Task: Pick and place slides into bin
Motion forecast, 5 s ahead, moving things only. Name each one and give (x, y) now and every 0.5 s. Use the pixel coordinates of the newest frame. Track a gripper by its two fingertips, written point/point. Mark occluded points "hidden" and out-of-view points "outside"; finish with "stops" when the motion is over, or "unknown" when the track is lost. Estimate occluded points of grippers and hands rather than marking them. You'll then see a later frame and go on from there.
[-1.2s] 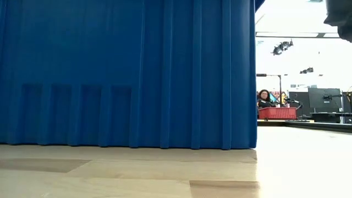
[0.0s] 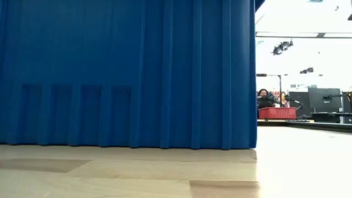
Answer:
black robot gripper: outside outside outside outside (317, 7)/(336, 1) (318, 25)/(337, 19) (310, 32)/(326, 26) (302, 38)/(315, 33) (295, 44)/(306, 39) stops

